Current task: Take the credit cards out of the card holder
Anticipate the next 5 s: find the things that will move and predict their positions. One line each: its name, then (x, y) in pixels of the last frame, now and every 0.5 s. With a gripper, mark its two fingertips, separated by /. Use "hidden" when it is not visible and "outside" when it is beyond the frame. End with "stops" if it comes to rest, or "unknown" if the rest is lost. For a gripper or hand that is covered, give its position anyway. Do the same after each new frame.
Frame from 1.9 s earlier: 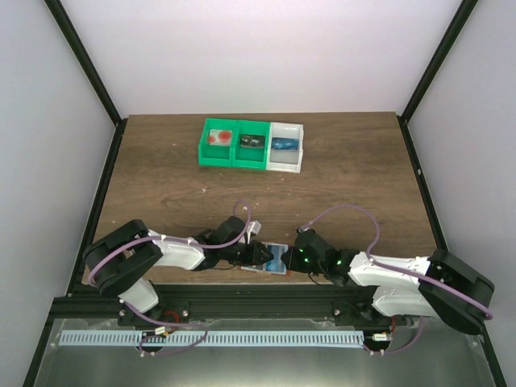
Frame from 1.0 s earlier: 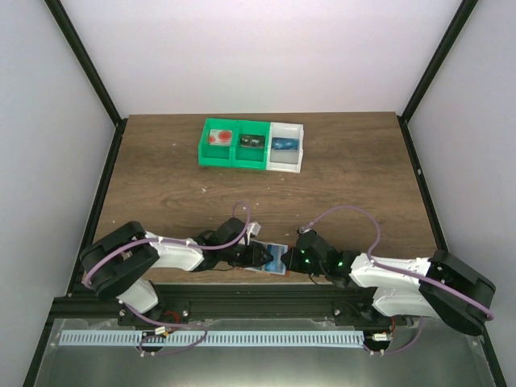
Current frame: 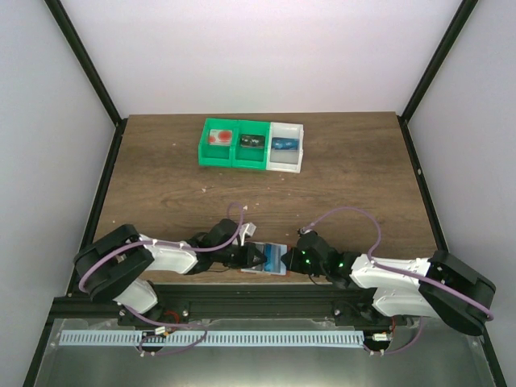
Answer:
blue credit card: (271, 257) (260, 244) (261, 217) (262, 193) (262, 200) (261, 202) (259, 201) (260, 191) (275, 167) (288, 148) (289, 142)
robot's left gripper: (266, 259)/(266, 259) (256, 248)/(256, 248) (252, 237)/(252, 237) (253, 200)/(253, 200) (252, 207)/(252, 207) (251, 208)/(251, 208) (249, 209)/(249, 209) (244, 199)/(252, 212) (219, 186)/(243, 204) (225, 201)/(240, 206) (213, 204)/(232, 211)
robot's right gripper: (282, 258)/(284, 259) (283, 256)/(286, 257) (272, 224)/(281, 222) (276, 209)/(284, 214) (280, 212)/(284, 220) (263, 196)/(266, 205) (256, 200)/(259, 206) (259, 201)/(259, 201) (281, 181)/(281, 181) (300, 155)/(300, 155) (294, 143)/(294, 143)

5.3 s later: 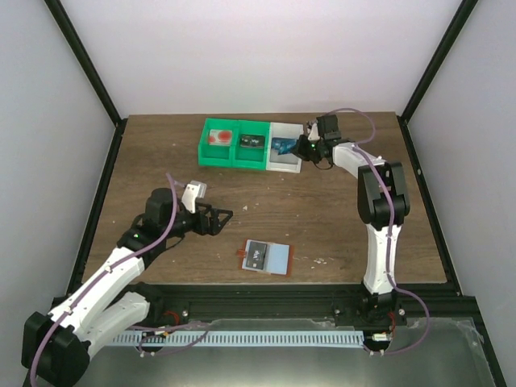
robot's left gripper: (212, 206)/(232, 213) (211, 206)/(231, 213) (212, 207)/(232, 213) (213, 208)/(233, 215) (215, 210)/(235, 217) (212, 211)/(234, 216) (208, 211)/(230, 213) (232, 229)/(239, 230) (242, 243)/(244, 243) (249, 255)/(249, 255) (248, 258)/(248, 258)
robot's right gripper: (292, 150)/(292, 150) (288, 148)/(289, 148) (286, 142)/(287, 142) (289, 139)/(289, 139) (288, 136)/(289, 137) (286, 132)/(292, 136) (287, 119)/(300, 128) (296, 151)/(310, 158) (284, 209)/(297, 214) (263, 240)/(275, 244) (255, 251)/(265, 253)

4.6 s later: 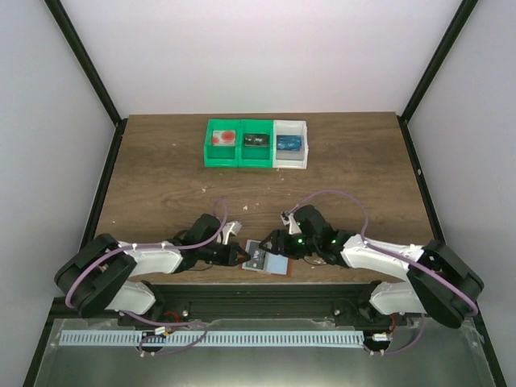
robot's left gripper: (250, 257)/(250, 257) (247, 260)/(247, 260) (243, 265)/(243, 264) (245, 268)/(245, 268) (249, 265)/(249, 265) (249, 260)/(249, 260) (248, 264)/(248, 264) stops
robot's right gripper: (260, 245)/(272, 249) (256, 252)/(267, 255) (263, 256)/(272, 258) (262, 254)/(270, 257) (263, 254)/(271, 257) (261, 254)/(269, 257) (261, 258)/(268, 260) (262, 257)/(267, 259) (263, 259)/(264, 259) (265, 259)/(265, 259) (267, 260)/(267, 260)

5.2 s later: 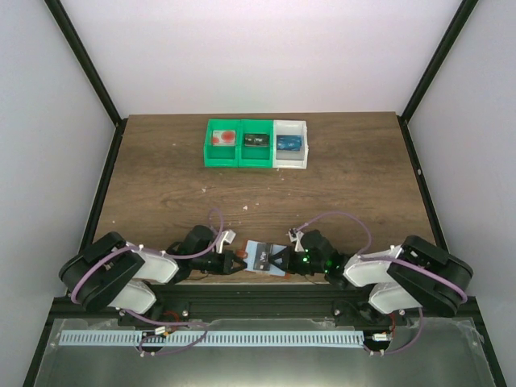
black VIP credit card: (263, 256) (269, 252) (274, 244) (268, 235) (267, 239) (268, 249) (267, 267) (265, 272) (265, 272) (265, 267) (264, 222)
robot's left gripper: (247, 265)/(247, 265) (247, 264)/(247, 264) (249, 251)/(255, 251) (254, 248)/(257, 246) (257, 247)/(257, 247) (256, 257)/(256, 257) (252, 274)/(252, 274) (251, 277)/(251, 277) (251, 276)/(251, 276) (252, 261)/(254, 265) (223, 212)/(243, 218)
robot's right gripper: (270, 260)/(270, 260) (279, 258)/(279, 258) (282, 250)/(282, 250) (274, 239)/(274, 239) (274, 243)/(274, 243) (275, 243)/(280, 244) (285, 252)/(290, 250) (275, 262)/(280, 259) (274, 260)/(276, 259) (274, 260)/(274, 260) (272, 218)/(272, 218)

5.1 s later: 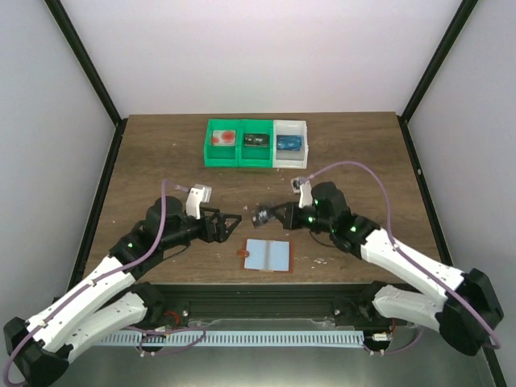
black VIP credit card: (264, 215) (256, 163) (257, 141) (255, 137) (254, 135) (253, 137) (254, 136) (254, 135) (255, 137) stops
robot's left gripper: (220, 211)/(241, 218) (199, 209)/(222, 218) (199, 210)/(222, 222) (201, 212)/(223, 225) stops
robot's right gripper: (272, 210)/(272, 210) (262, 155)/(262, 155) (264, 137)/(264, 137) (260, 136)/(260, 136) (257, 128)/(257, 128) (261, 130)/(261, 130) (261, 129)/(261, 129) (263, 126)/(263, 126) stops

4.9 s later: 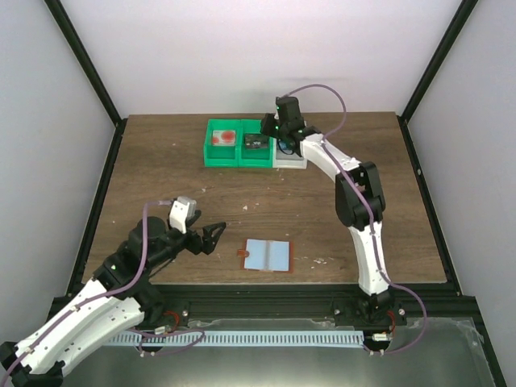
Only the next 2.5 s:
robot's left gripper: (202, 212)/(225, 224) (226, 225)/(242, 233) (244, 244)/(256, 245) (251, 248)/(263, 247) (248, 244)/(260, 244) (234, 228)/(253, 230)
robot's right gripper: (261, 123)/(265, 124) (263, 169)/(274, 171) (282, 236)/(291, 238) (282, 255)/(289, 257) (282, 255)/(290, 256) (279, 237)/(302, 240)

